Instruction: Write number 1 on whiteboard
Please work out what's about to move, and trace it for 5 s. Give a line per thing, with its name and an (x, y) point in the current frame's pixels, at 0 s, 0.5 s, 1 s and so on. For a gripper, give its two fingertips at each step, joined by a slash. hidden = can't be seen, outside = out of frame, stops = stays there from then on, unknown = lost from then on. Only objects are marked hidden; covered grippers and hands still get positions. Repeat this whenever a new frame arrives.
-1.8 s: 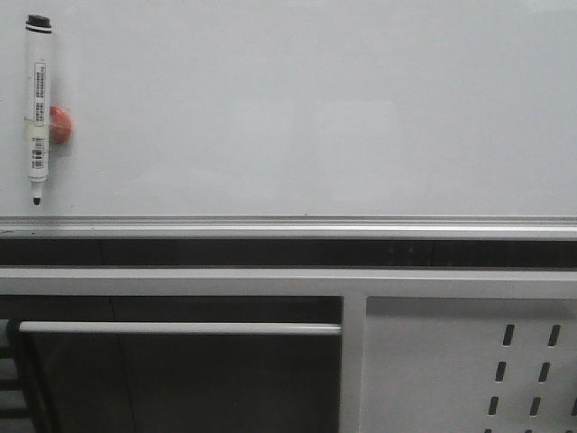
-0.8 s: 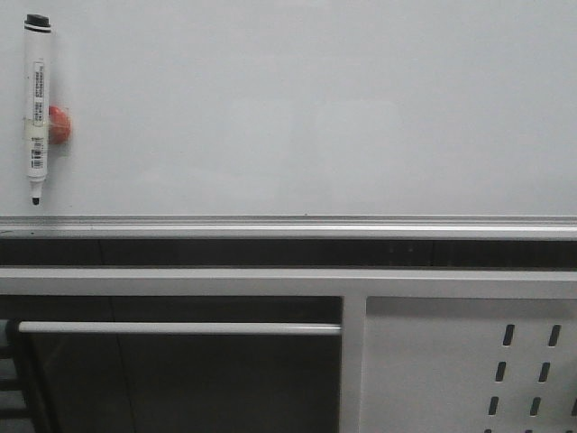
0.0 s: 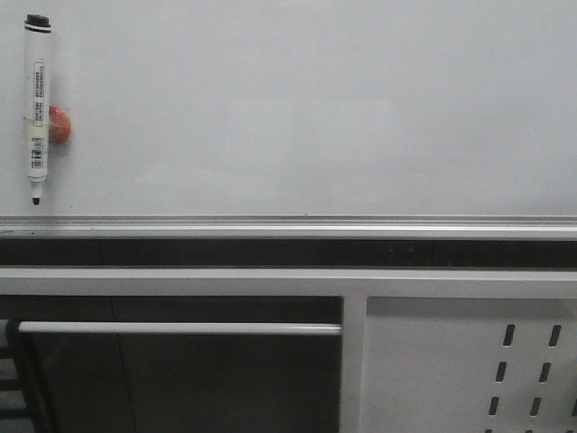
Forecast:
left gripper: outside outside outside outside outside outside (57, 238)/(0, 253) (66, 209)/(0, 220) (78, 170)/(0, 176) (78, 170)/(0, 176) (65, 168)/(26, 172)

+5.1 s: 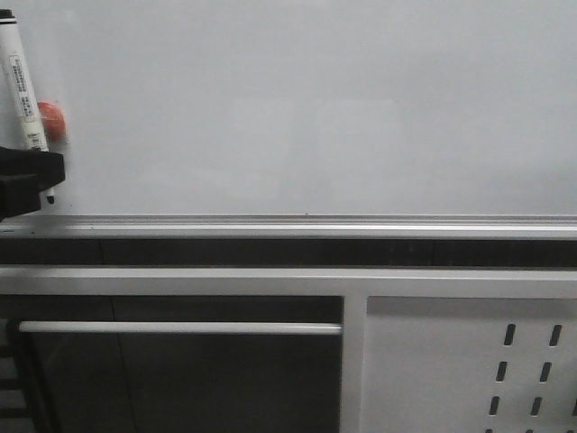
white marker with red magnet: (28, 106) (90, 129) (144, 176) (176, 303) (207, 196) (220, 188) (232, 180) (248, 168) (280, 103) (292, 96) (298, 102)
left gripper: (62, 168)/(32, 171) (116, 208)/(87, 201) (155, 271)/(124, 254) (137, 348)/(126, 316) (174, 237)/(166, 206) (188, 234)/(178, 203) (202, 231)/(190, 200) (221, 222)/(206, 190) (252, 168)/(234, 132) (261, 164)/(243, 127) (264, 173)/(246, 136)
right gripper: outside outside outside (474, 176)/(498, 200) (368, 106)/(404, 119) (327, 106)/(372, 120) (287, 107)/(340, 122) (258, 96)/(339, 115) (268, 96)/(351, 116) (271, 93)/(351, 112) (272, 88)/(349, 108)

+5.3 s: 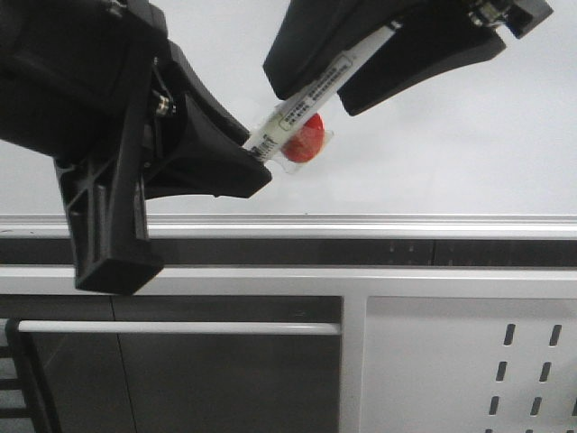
white marker with red magnet: (302, 106) (296, 112) (281, 127) (316, 89) (351, 51) (379, 35) (377, 91) (365, 103) (360, 109) (358, 115) (349, 208)
left gripper: (266, 179)/(248, 141) (261, 182)/(243, 144) (249, 189)/(232, 152) (179, 176)/(167, 139) (108, 162)/(102, 127) (52, 165)/(45, 134) (34, 153)/(23, 130) outside outside outside outside
right gripper: (273, 85)/(347, 105) (279, 90)/(342, 108) (293, 97)/(328, 108) (333, 65)/(366, 76) (373, 33)/(404, 44) (407, 25)/(431, 38) (400, 97)/(419, 88) (381, 117)/(408, 98) (374, 125)/(403, 104) (371, 132)/(399, 110) (355, 224)/(381, 202)

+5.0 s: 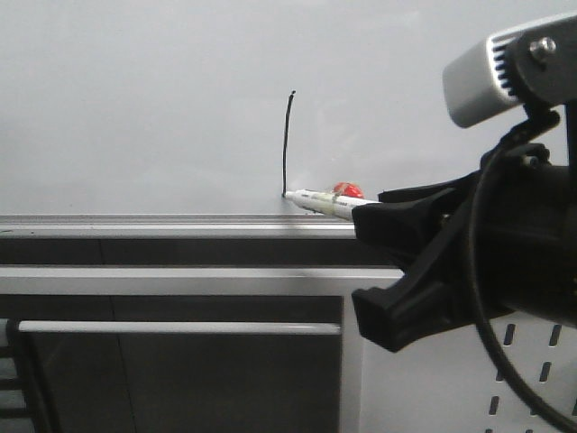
white marker with red magnet: (349, 208) (343, 264) (332, 251) (277, 197) (206, 168) (161, 162) (144, 134) (127, 111) (126, 101) (137, 105) (144, 108)
left gripper: outside outside (23, 122)/(14, 97) (55, 111)/(47, 65) (57, 149)/(52, 70) (63, 195)/(63, 98) (71, 212)/(75, 113) (100, 180)/(97, 104) (113, 168)/(105, 96) (113, 166)/(110, 100) (112, 161)/(111, 106)
right gripper: (355, 224)/(381, 202) (354, 285)/(379, 255) (350, 274)/(380, 244) (283, 201)/(313, 196) (214, 156)/(252, 169) (171, 144)/(217, 161) (152, 114)/(202, 133) (133, 86)/(186, 110) (131, 76)/(184, 101) (143, 82)/(194, 105) (151, 85)/(201, 108)

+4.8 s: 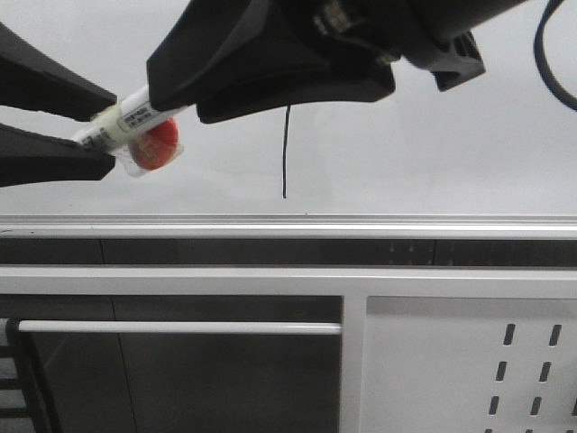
white marker with red magnet: (144, 110) (144, 106) (149, 98) (104, 31) (35, 25) (13, 51) (39, 60) (46, 53) (59, 56) (69, 51) (73, 49)
left gripper: (112, 165)/(113, 104) (112, 154)/(107, 108) (105, 152)/(101, 108) (91, 90)/(69, 64) (39, 82)/(21, 73) (14, 109)/(9, 103) (49, 121)/(30, 116) (64, 110)/(35, 107) (78, 109)/(50, 108) (89, 100)/(61, 100) (95, 96)/(68, 96)
right gripper: (151, 87)/(201, 109) (151, 82)/(201, 106) (96, 47)/(222, 99) (153, 0)/(252, 16) outside (347, 51)/(357, 72) (356, 56)/(365, 76) (362, 59)/(370, 78) stops

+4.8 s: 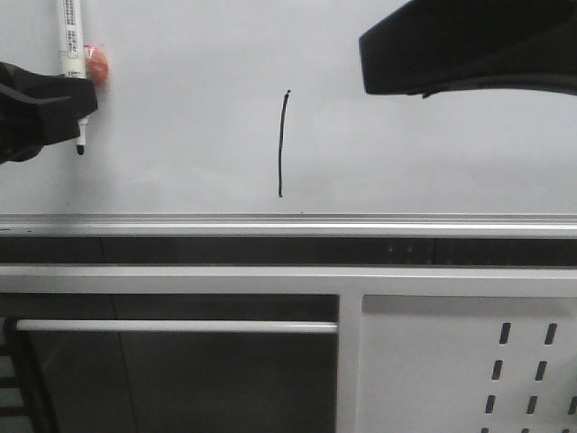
left gripper: (95, 96)/(68, 96) (96, 96)/(68, 96) (97, 92)/(66, 94) (108, 87)/(32, 74) (95, 106)/(5, 99) outside outside outside outside outside outside
right gripper: (362, 59)/(370, 78) (362, 61)/(370, 81) (362, 61)/(370, 81) (362, 61)/(370, 81) (360, 73)/(369, 94) (366, 60)/(376, 82) (377, 29)/(388, 54) outside outside outside outside

